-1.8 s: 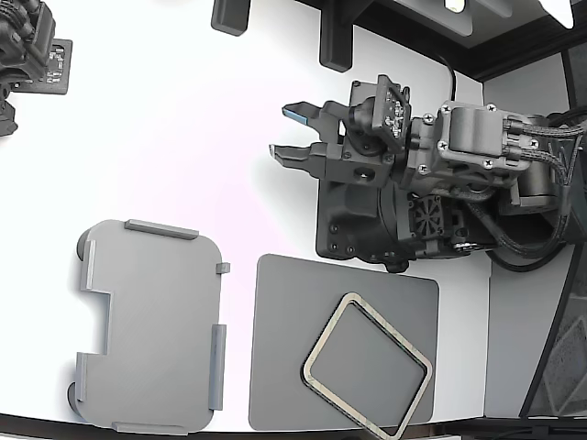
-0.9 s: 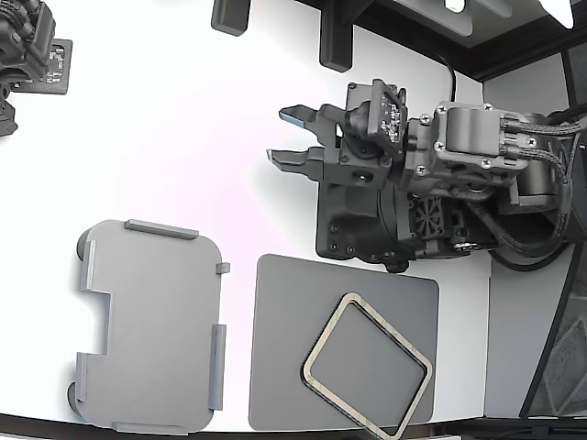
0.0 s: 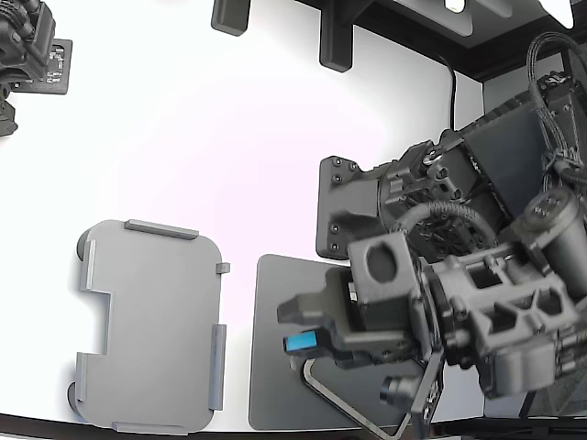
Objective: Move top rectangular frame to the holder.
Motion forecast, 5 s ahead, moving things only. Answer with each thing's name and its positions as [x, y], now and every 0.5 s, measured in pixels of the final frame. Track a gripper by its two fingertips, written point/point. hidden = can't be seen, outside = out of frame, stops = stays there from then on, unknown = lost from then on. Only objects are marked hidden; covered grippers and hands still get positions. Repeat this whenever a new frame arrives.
right gripper: [278, 313]/[285, 346] [340, 399]/[354, 401] [370, 412]/[386, 392] [372, 419]/[386, 402] [375, 426]/[387, 411] [378, 433]/[387, 420] [370, 434]/[381, 420] [365, 435]/[376, 420] [364, 435]/[375, 421] [363, 435]/[373, 423] [363, 431]/[370, 425]

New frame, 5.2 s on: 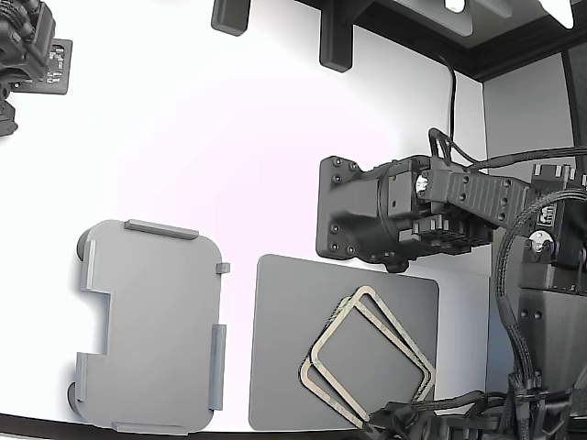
rectangular frame with beige tape: [374, 363] [377, 380] [318, 387] [301, 372] [244, 385] [171, 348] [163, 333] [159, 332] [157, 325] stops
right gripper: [363, 430]/[369, 425] [374, 434]/[378, 431] [307, 404]/[311, 408] [311, 334]/[311, 345] [270, 300]/[267, 311] [226, 311]/[223, 315] [220, 302]/[216, 305] [214, 297]/[210, 299] [213, 294]/[209, 297] stops

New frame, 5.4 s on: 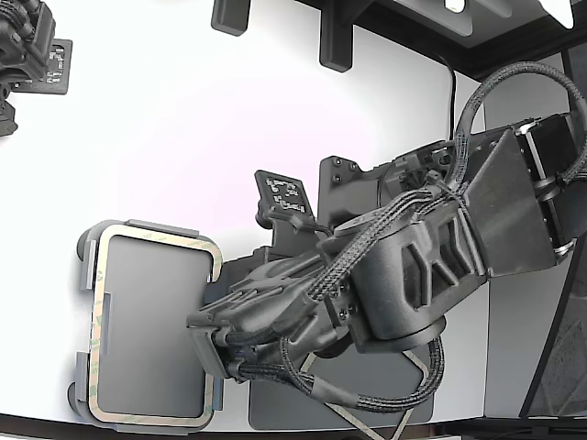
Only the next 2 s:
right gripper: [207, 293]/[204, 296] [206, 285]/[191, 289] [219, 174]/[198, 191] [255, 125]/[238, 155] [289, 104]/[276, 143]

